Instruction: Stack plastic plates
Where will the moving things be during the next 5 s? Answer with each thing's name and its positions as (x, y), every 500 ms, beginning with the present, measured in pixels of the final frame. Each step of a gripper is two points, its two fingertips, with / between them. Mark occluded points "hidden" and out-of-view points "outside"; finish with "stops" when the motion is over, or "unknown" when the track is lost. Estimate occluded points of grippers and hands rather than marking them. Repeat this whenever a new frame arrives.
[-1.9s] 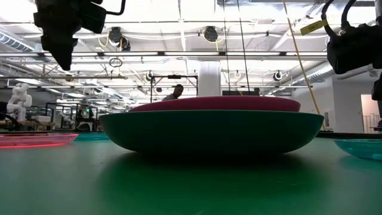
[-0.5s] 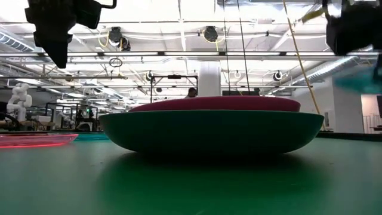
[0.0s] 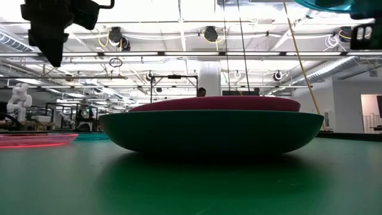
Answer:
translucent teal plate: (339, 0) (276, 0) (220, 10) (209, 47) hidden hidden hidden hidden hidden hidden hidden
translucent pink plate: (31, 140) (31, 140) (31, 140) (31, 140) (31, 140) (31, 140) (31, 140) (31, 140) (31, 140) (49, 132) (72, 122)
robot's left gripper: (59, 68)/(60, 62) (26, 61)/(24, 53) (8, 65)/(5, 60) (25, 70)/(22, 66) (33, 71)/(30, 68) (30, 72)/(28, 69) (36, 78)/(39, 76) (30, 103)/(35, 101) (22, 125)/(27, 123) (14, 140)/(20, 139) (35, 141)/(35, 141)
robot's right gripper: (367, 6)/(367, 6) (289, 6)/(289, 6) (258, 32)/(258, 32) (255, 77)/(255, 77) (260, 90)/(262, 91) (262, 86)/(270, 94) (260, 56)/(267, 64) (270, 35)/(275, 44) (270, 31)/(275, 40) (264, 35)/(268, 43) (263, 35)/(268, 44)

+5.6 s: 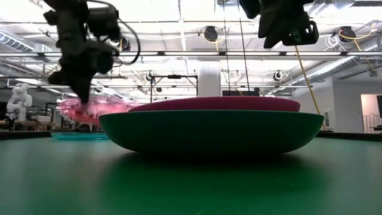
translucent pink plate: (99, 110) (130, 79) (163, 55) (200, 67) hidden hidden hidden hidden hidden hidden hidden
robot's left gripper: (88, 103)/(88, 103) (119, 65)/(120, 65) (138, 61)/(138, 61) (160, 75)/(160, 74) (170, 97)/(171, 97) (157, 109)/(169, 98) (144, 81)/(152, 75) (130, 85)/(131, 81) (127, 94)/(124, 92) (128, 113)/(121, 111) (119, 132)/(112, 129)
robot's right gripper: (264, 35)/(268, 44) (261, 25)/(266, 34) outside/(262, 5) (277, 3)/(280, 10) (294, 10)/(295, 16) (304, 7)/(303, 14) (299, 11)/(299, 17) (274, 4)/(279, 11) outside outside outside

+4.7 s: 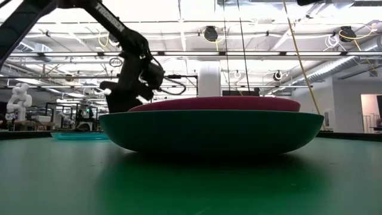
translucent teal plate: (85, 136) (85, 136) (91, 134) (107, 129) (152, 92) (199, 37) (219, 52) (223, 79) hidden hidden hidden
robot's left gripper: (122, 124)/(114, 122) (119, 133)/(112, 130) (117, 136)/(115, 135) (116, 127)/(116, 127) (148, 89)/(148, 89) (180, 47)/(180, 47) (194, 50)/(194, 50) (197, 75)/(197, 75) (178, 79)/(185, 73) (158, 20)/(164, 5) (142, 10)/outside
robot's right gripper: outside outside outside/(279, 4) (286, 1)/(289, 8) (290, 5)/(292, 12) outside/(298, 5) outside/(312, 2) outside outside outside/(320, 7) (282, 37)/(282, 40)

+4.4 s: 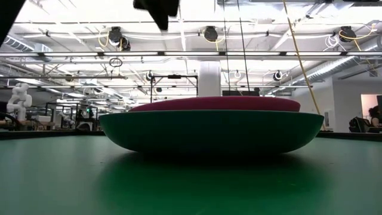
translucent pink plate: hidden hidden hidden hidden hidden hidden hidden (244, 65) (241, 30) (236, 22) (222, 51)
robot's left gripper: (163, 32)/(170, 18) (143, 12)/outside (139, 5)/outside outside outside (57, 24)/(61, 16) (44, 27)/(47, 18) (43, 19)/(44, 3) (23, 44)/(20, 25) outside outside
robot's right gripper: outside (290, 31)/(291, 35) (259, 66)/(258, 69) (250, 109)/(246, 110) (250, 131)/(246, 130) (246, 132)/(245, 131) (248, 124)/(248, 124) (249, 70)/(249, 70) outside outside (260, 19)/(260, 19)

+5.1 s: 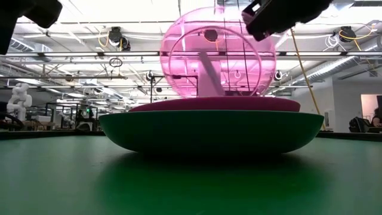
translucent pink plate: (218, 57) (211, 79) hidden hidden hidden hidden hidden hidden hidden hidden hidden
translucent teal plate: hidden hidden hidden hidden hidden hidden hidden hidden (3, 115) (59, 82) (162, 28)
robot's left gripper: outside outside outside outside outside outside outside outside outside (4, 70)/(4, 70) (124, 30)/(124, 30)
robot's right gripper: (256, 25)/(255, 25) (254, 48)/(252, 49) (263, 38)/(249, 53) (246, 1)/(236, 31) outside outside outside outside outside outside outside

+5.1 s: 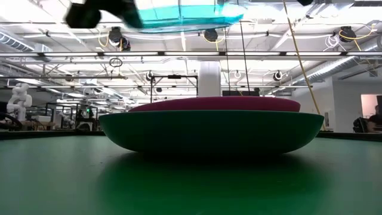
translucent teal plate: (183, 17) (230, 23) (243, 85) (211, 94) hidden hidden hidden hidden hidden hidden hidden
robot's left gripper: (139, 29)/(139, 29) (185, 39)/(185, 39) (193, 77)/(193, 77) (173, 94)/(174, 94) (171, 84)/(181, 76) (210, 11)/(211, 9) (207, 27)/(207, 27) (165, 26)/(165, 26) (163, 21)/(163, 20) (122, 50)/(122, 50) (94, 45)/(93, 44)
robot's right gripper: outside outside outside outside outside outside outside (295, 13)/(295, 13) (298, 39)/(298, 39) (300, 53)/(300, 53) (302, 61)/(302, 61)

